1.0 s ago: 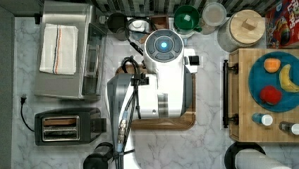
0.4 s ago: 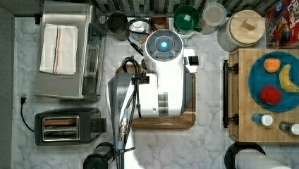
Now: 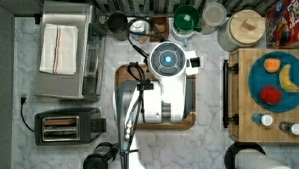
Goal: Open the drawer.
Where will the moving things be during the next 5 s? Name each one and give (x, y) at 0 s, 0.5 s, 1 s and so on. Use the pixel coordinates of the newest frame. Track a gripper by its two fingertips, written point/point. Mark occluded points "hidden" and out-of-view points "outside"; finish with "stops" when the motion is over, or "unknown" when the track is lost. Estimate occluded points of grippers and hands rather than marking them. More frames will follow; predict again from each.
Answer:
gripper: (175, 79)/(156, 65) (183, 95)/(162, 90) (193, 103)/(173, 99) (216, 101)/(195, 99) (235, 96)/(213, 94) (237, 89)/(215, 87) (234, 87)/(213, 88) (234, 93)/(214, 93) (235, 94)/(215, 94) (233, 91)/(213, 90) (231, 93)/(212, 90)

